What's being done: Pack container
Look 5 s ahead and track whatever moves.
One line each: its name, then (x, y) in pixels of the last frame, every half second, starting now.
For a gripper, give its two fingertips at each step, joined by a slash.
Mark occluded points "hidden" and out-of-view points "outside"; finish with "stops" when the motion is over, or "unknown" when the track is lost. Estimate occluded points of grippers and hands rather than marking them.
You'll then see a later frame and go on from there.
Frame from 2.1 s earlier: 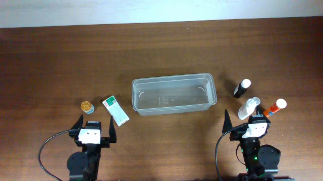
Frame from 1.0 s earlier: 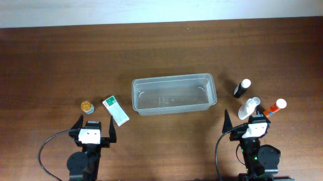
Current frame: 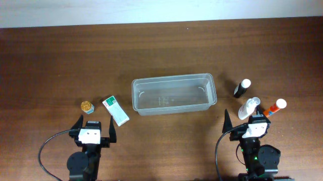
robot's left gripper: (84, 116)/(111, 117) (84, 117)/(111, 117) (77, 106)/(106, 106) (81, 102)/(108, 101) stops
robot's right gripper: (227, 111)/(253, 108) (227, 110)/(253, 108) (234, 103)/(262, 102) (239, 84)/(266, 87) (238, 84)/(262, 89) (239, 83)/(255, 86) (239, 81)/(255, 84) (240, 83)/(251, 85) (242, 84)/(249, 85) (242, 73)/(249, 74) (249, 68)/(263, 71)

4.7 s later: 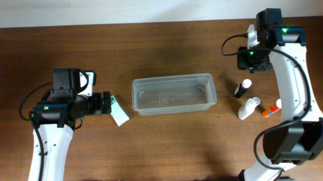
dark bottle with white cap: (242, 88) (242, 88) (242, 88) (243, 88) (242, 88) (235, 78) (224, 75) (209, 84) (202, 88) stops
robot's right gripper: (239, 66)/(248, 67) (249, 75)/(262, 78) (243, 82)/(255, 85) (242, 85)/(249, 86) (241, 85)/(245, 85) (243, 78)/(247, 78) (212, 75)/(216, 74) (203, 86)/(206, 85) (200, 89)/(210, 87) (244, 71)/(266, 74) (245, 97)/(264, 102)

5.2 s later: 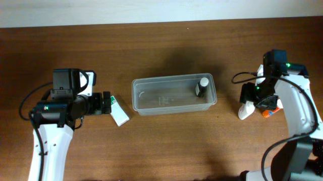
white bottle with clear cap: (248, 109) (248, 109) (241, 102) (227, 90) (217, 93) (208, 95) stops
orange tube with white cap: (274, 108) (274, 108) (274, 108) (274, 108) (274, 108) (274, 108) (274, 108) (274, 108) (274, 108) (274, 106) (262, 94)
robot's right gripper: (241, 102)/(259, 106) (246, 104)/(251, 105) (249, 106)/(252, 106) (224, 88)/(227, 88) (209, 92)/(212, 92) (204, 96)/(212, 94) (216, 78)/(231, 78) (277, 91)/(296, 102) (268, 103)/(283, 112) (272, 106)/(276, 109) (261, 87)/(266, 89)

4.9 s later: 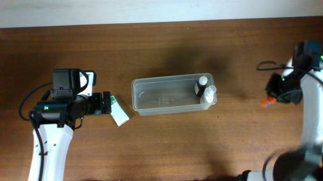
orange tube with white cap: (273, 98) (219, 78) (200, 79) (190, 81) stops
white and green box: (116, 111) (116, 111) (116, 111) (116, 111) (116, 111) (116, 111) (116, 111) (115, 111) (122, 110) (140, 104) (158, 98)
robot's left gripper: (83, 102)/(110, 101) (83, 102)/(110, 101) (83, 102)/(110, 101) (83, 102)/(110, 101) (83, 102)/(110, 101) (83, 101)/(109, 100) (90, 111)/(112, 100) (103, 116)/(124, 106) (109, 116)/(119, 112) (114, 84)/(125, 82) (160, 88)/(167, 95)
robot's right gripper: (268, 96)/(272, 98) (217, 83)/(221, 83) (193, 82)/(197, 81) (188, 84)/(197, 82) (188, 84)/(198, 82) (235, 61)/(257, 64) (245, 88)/(264, 93) (243, 90)/(262, 95) stops

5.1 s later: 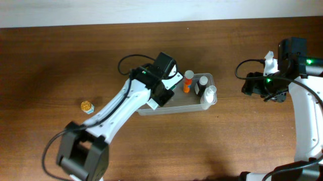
white and green box: (161, 97) (158, 102) (158, 102) (157, 102) (157, 102) (157, 102) (157, 102) (157, 102) (157, 102) (157, 103) hidden
robot's left gripper: (160, 91)/(167, 98) (150, 89)/(161, 100) (74, 74)/(102, 70) (72, 105)/(94, 96) (83, 112)/(97, 106) (87, 113)/(96, 110) (111, 78)/(122, 78) (161, 82)/(170, 86) (165, 93)/(175, 95) (175, 101)/(185, 100) (177, 103)/(185, 99)

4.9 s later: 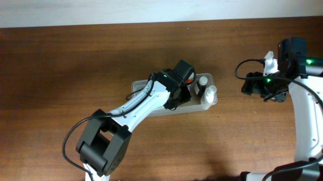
robot's left gripper: (177, 103)/(185, 99) (172, 103)/(187, 96) (144, 79)/(164, 74) (81, 82)/(105, 70) (75, 83)/(103, 75) (72, 124)/(101, 118) (72, 133)/(101, 127) stops
robot's right gripper: (242, 90)/(261, 95) (242, 90)/(261, 95) (241, 86)/(260, 90) (224, 69)/(250, 69) (240, 82)/(270, 83) (237, 121)/(265, 121) (236, 122)/(264, 123) (233, 113)/(261, 113) (230, 109)/(256, 109) stops

